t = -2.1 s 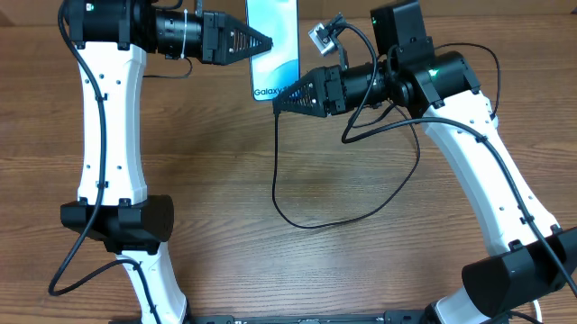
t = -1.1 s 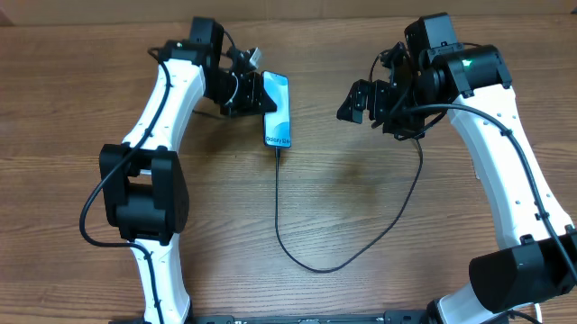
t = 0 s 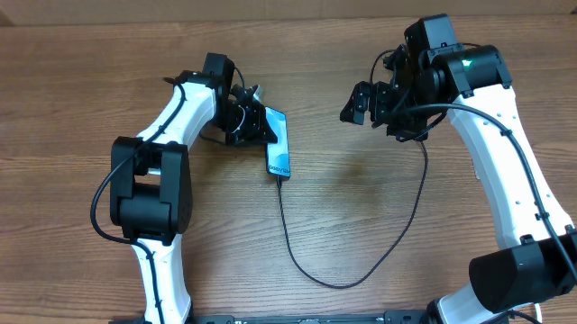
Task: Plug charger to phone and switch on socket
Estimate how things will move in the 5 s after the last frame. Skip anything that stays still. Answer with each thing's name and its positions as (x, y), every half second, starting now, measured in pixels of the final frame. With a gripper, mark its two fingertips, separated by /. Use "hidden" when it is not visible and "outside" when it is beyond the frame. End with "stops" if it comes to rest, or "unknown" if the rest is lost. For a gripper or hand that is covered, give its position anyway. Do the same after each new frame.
blue-screen Galaxy smartphone: (278, 142) (277, 147) (276, 153) stops
robot's left gripper: (274, 141)/(276, 140) (272, 145)/(278, 143) (260, 152)/(275, 148) (233, 136)/(267, 126) (155, 51)/(209, 44) (148, 57)/(202, 50) stops
robot's right gripper: (345, 118)/(387, 130) (345, 119)/(387, 130) (348, 119)/(390, 130) (379, 112)/(425, 125) (500, 98)/(543, 128) (534, 96)/(573, 128) (515, 123)/(551, 152) (504, 130)/(539, 157) (501, 134)/(534, 162) stops

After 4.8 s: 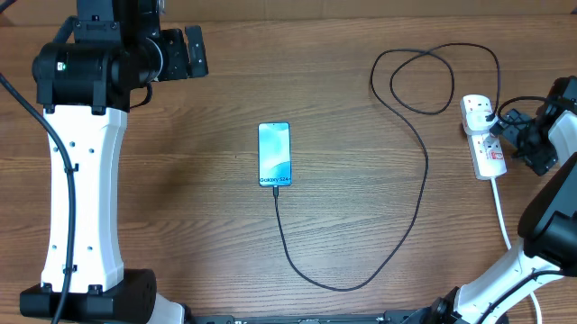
robot's right gripper: (498, 134)/(531, 162) (497, 134)/(530, 162) (491, 138)/(524, 165) (527, 114)/(564, 148) (474, 129)/(522, 157) (434, 173)/(479, 192) (430, 172)/(477, 188) (423, 167)/(473, 164) (411, 179)/(460, 171) (414, 179)/(462, 174) (414, 181)/(463, 178)

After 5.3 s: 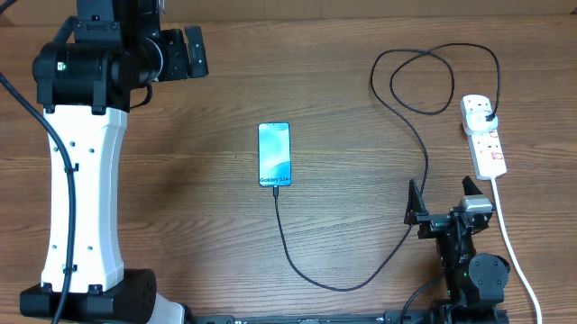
robot's left gripper: (148, 58)/(202, 50) (148, 58)/(202, 50) (148, 58)/(202, 50) (141, 93)/(195, 86) (130, 165)/(187, 159) (139, 195)/(196, 197) (150, 179)/(203, 183) (145, 187)/(194, 185) (147, 189)/(193, 183) (152, 191)/(199, 189) (152, 191)/(199, 189)

